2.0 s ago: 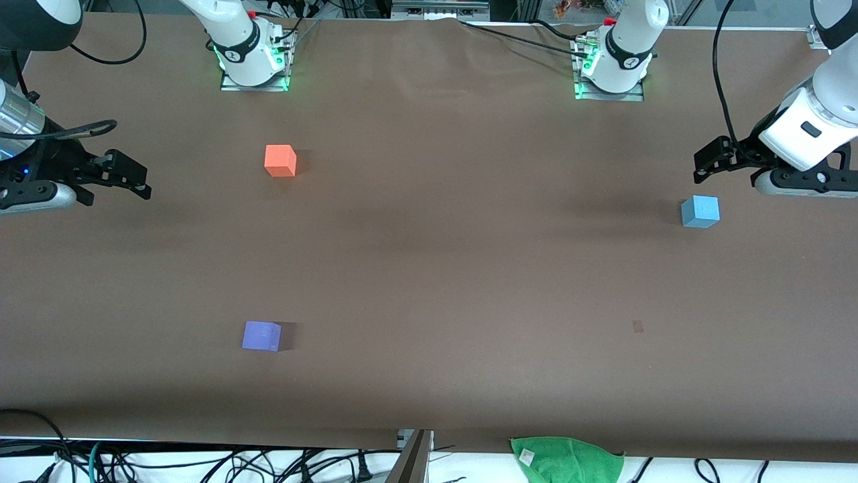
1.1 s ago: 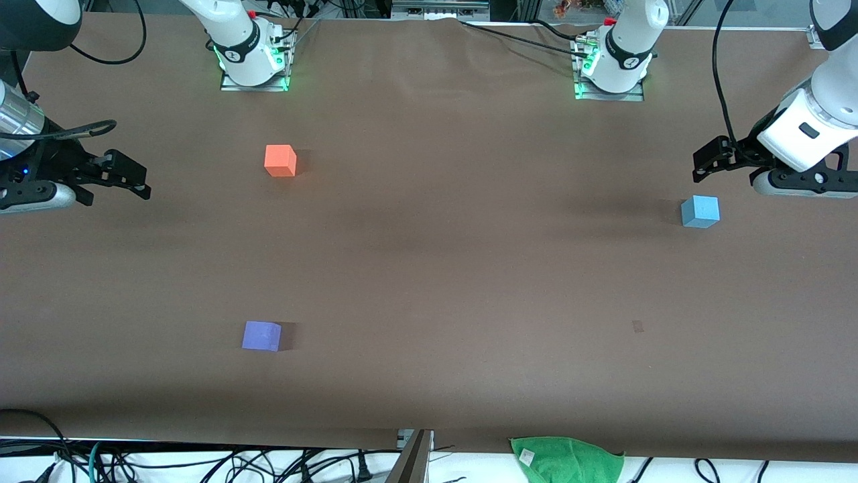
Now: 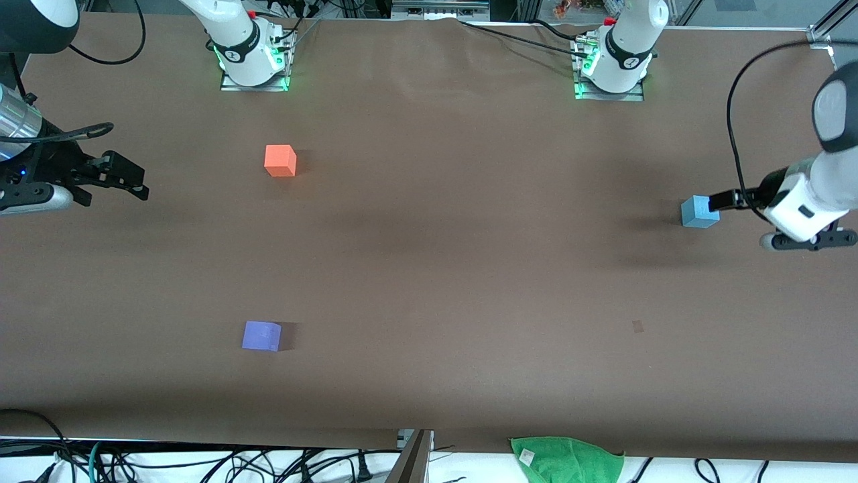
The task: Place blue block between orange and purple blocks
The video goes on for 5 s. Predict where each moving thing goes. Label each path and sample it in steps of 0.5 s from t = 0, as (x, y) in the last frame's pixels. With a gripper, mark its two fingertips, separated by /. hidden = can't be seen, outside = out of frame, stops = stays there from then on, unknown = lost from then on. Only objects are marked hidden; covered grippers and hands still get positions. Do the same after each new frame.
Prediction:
light blue block: (700, 211) (700, 211) (700, 211) (700, 211) (700, 212) (698, 218) (671, 227) (587, 237) hidden hidden hidden
robot's left gripper: (712, 206)/(758, 203) (711, 223)/(753, 225) (699, 214)/(736, 219) (689, 209)/(724, 213) (684, 210)/(710, 214) (694, 216)/(716, 220) (674, 220)/(699, 229) (545, 238)/(568, 246) (469, 239)/(491, 244) (458, 249)/(479, 252) (455, 244)/(489, 248)
robot's right gripper: (92, 201)/(144, 195) (92, 201)/(144, 195) (88, 200)/(139, 196) (88, 201)/(139, 197) (87, 201)/(139, 197) (86, 201)/(137, 197) (86, 201)/(137, 197) (87, 202)/(138, 197) (87, 208)/(139, 204) (104, 216)/(153, 211) (148, 231)/(193, 225)

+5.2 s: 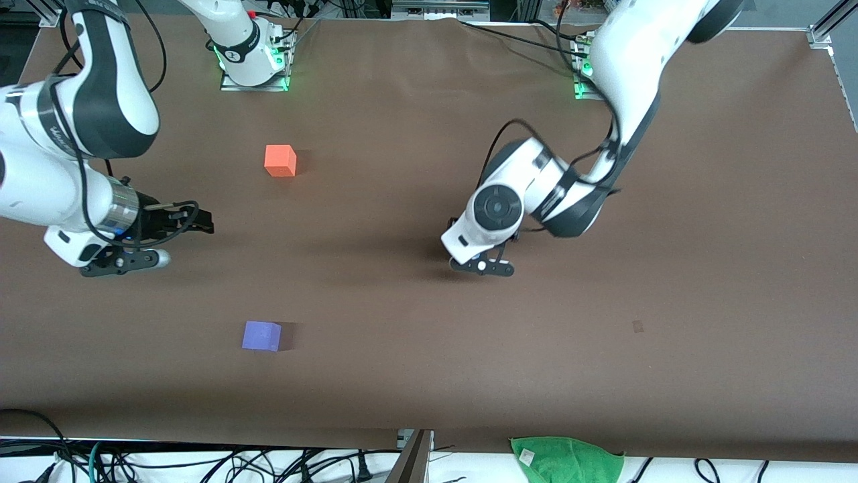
light blue block: hidden (468, 250) (468, 250) (468, 250) (464, 252) (458, 255) (445, 258) (361, 245) (281, 232) (277, 234) (272, 237)
robot's left gripper: (462, 231)/(500, 236) (537, 214)/(584, 217) (616, 196)/(667, 203) (617, 180)/(669, 190) (655, 156)/(707, 169) (628, 154)/(679, 169) (674, 180)/(728, 190) (706, 186)/(760, 190) (703, 174)/(757, 179) (698, 162)/(752, 168) (700, 161)/(753, 166)
robot's right gripper: (167, 235)/(209, 228) (256, 238)/(297, 230) (386, 234)/(425, 236) (444, 232)/(479, 240) (453, 241)/(486, 249) (460, 245)/(481, 250) (437, 254)/(458, 258) (338, 259)/(360, 259) (269, 229)/(290, 229) (267, 227)/(287, 227) (258, 235)/(278, 236)

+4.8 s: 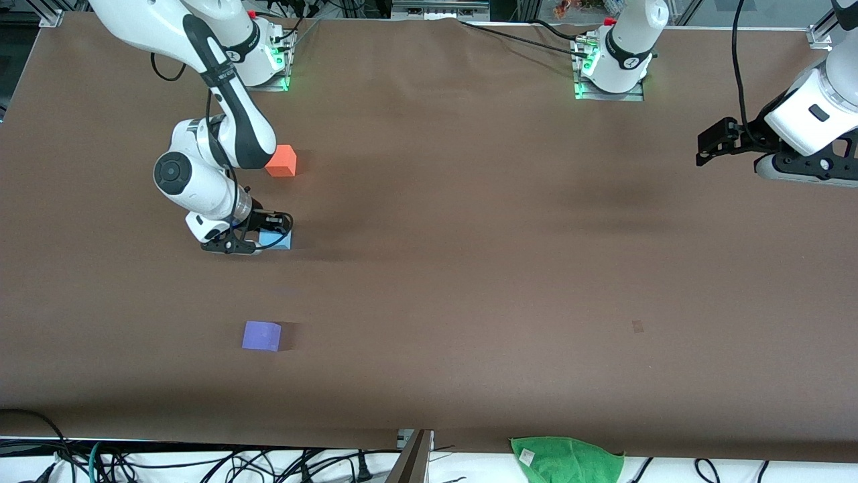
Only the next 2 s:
robot's right gripper: (264, 231)/(284, 232) (255, 235)/(279, 237) (251, 236)/(284, 237) (198, 201)/(242, 195) (115, 160)/(170, 153)

